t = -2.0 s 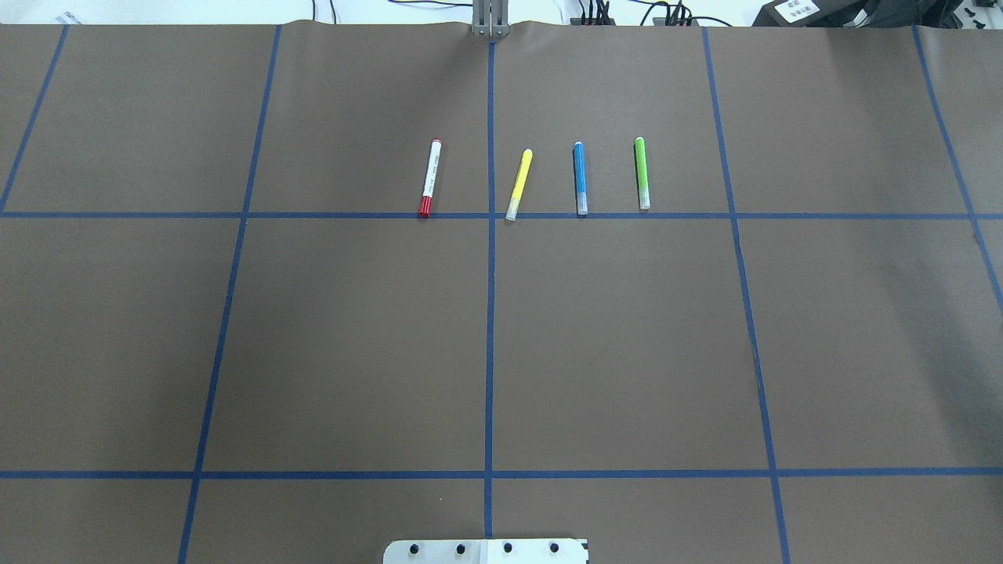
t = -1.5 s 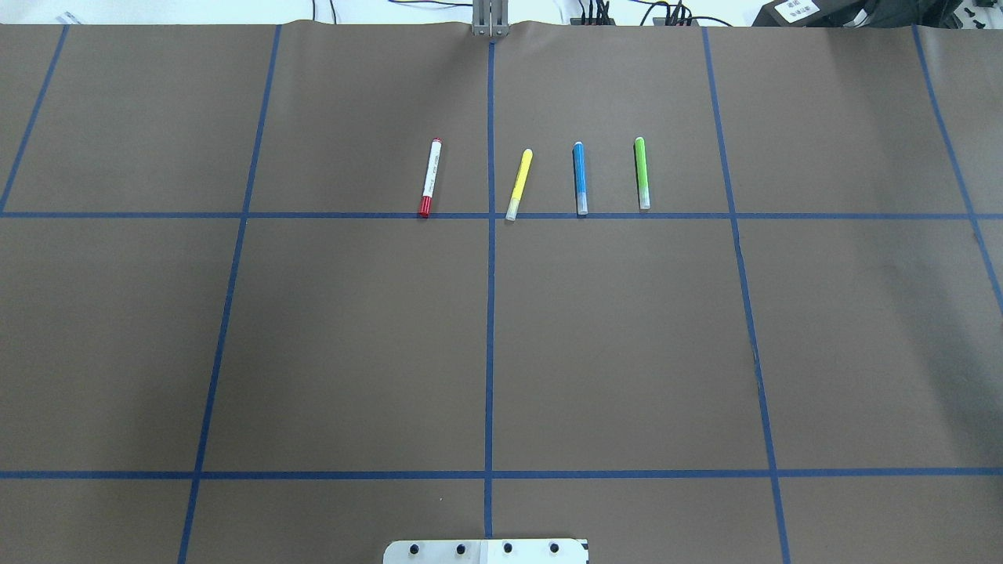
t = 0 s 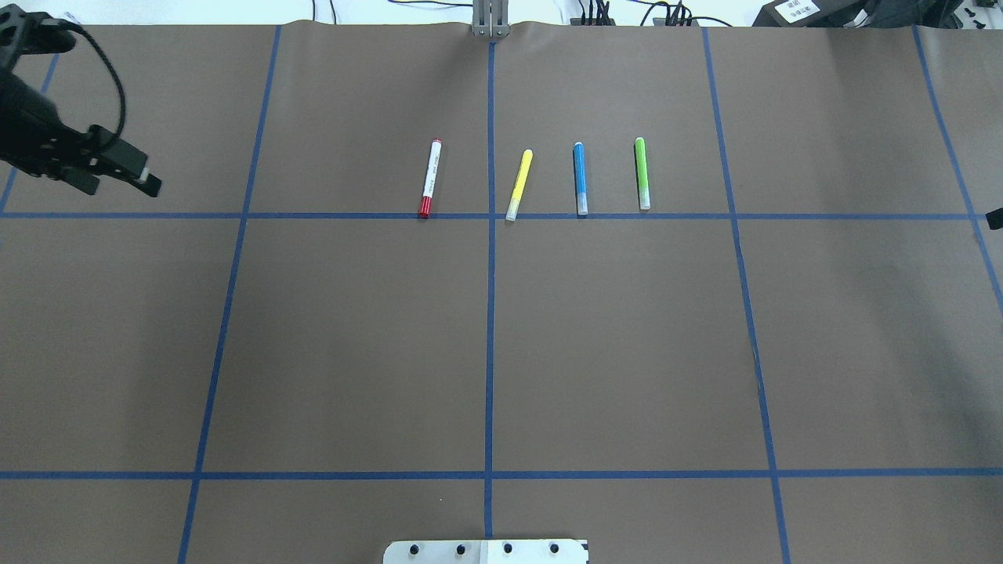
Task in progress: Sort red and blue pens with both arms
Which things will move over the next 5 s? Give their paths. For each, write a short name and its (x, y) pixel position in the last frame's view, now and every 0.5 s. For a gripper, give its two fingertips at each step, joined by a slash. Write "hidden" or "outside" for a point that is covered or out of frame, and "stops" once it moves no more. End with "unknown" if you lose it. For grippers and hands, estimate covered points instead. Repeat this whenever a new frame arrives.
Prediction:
white marker with red cap: (429, 179) (429, 179) (429, 179) (429, 179) (430, 179) (431, 179) (435, 174) (433, 158) (377, 140) (256, 146) (126, 166)
robot's left gripper: (102, 190)/(158, 193) (275, 195)/(333, 200) (369, 181)/(420, 190) (398, 195)/(445, 206) (404, 204)/(440, 212) (407, 206)/(438, 213) (419, 209)/(430, 212) (441, 186)/(451, 186) (399, 162)/(409, 161) (264, 182)/(275, 180) (104, 214)/(115, 210)
robot's right gripper: (992, 221)/outside (932, 215)/(989, 214) (904, 226)/(960, 221) (898, 228)/(954, 225) (895, 232)/(951, 229) (893, 237)/(948, 234) (888, 242)/(944, 239) (865, 232)/(921, 229) (774, 228)/(829, 225) (650, 226)/(705, 225) (578, 191)/(630, 191)

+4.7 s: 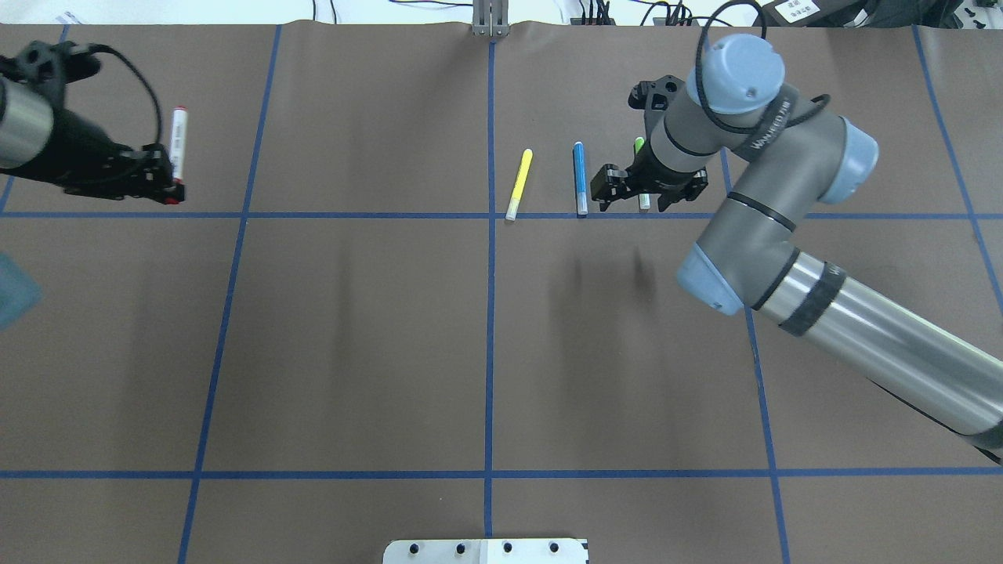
white marker with red cap: (176, 157) (79, 175) (69, 175) (67, 174) (63, 171) (51, 174) (35, 180) hidden hidden hidden hidden
blue pen: (580, 179) (580, 179) (580, 179) (580, 179) (583, 179) (585, 171) (602, 164) (656, 191) (713, 224) (749, 230) (758, 232)
robot's left gripper: (181, 196)/(192, 194) (74, 223)/(86, 219) (68, 223)/(80, 219) (68, 221)/(80, 218) (64, 219)/(76, 215) (59, 218)/(71, 215) (8, 242)/(20, 238) outside outside outside outside
robot's right gripper: (606, 208)/(660, 208) (566, 187)/(614, 187) (562, 193)/(600, 195) (565, 198)/(599, 201) (579, 208)/(589, 209) (578, 207)/(587, 207) (587, 193)/(597, 194) (649, 224)/(659, 226) (725, 265)/(736, 267) (749, 271)/(759, 273) (753, 266)/(764, 268)

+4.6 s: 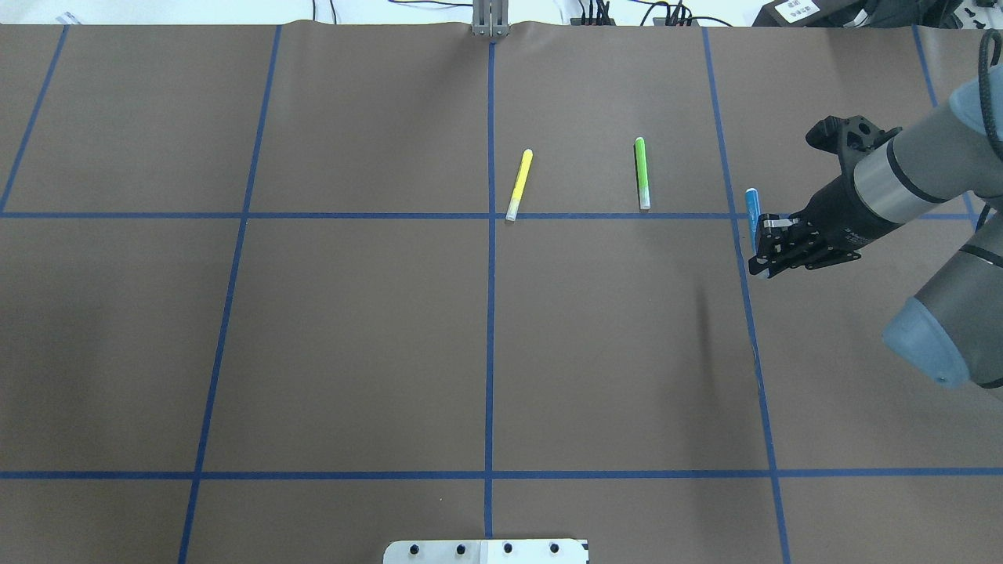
blue pen: (757, 232) (758, 232) (759, 232) (767, 233) (791, 237) (857, 240) (944, 249) (987, 260) hidden hidden hidden
robot's right gripper: (750, 269)/(761, 271) (753, 266)/(764, 268) (753, 268)/(764, 270) (754, 268)/(764, 271) (775, 276)/(786, 278) (844, 267)/(855, 269) (944, 288)/(956, 288) outside outside outside outside

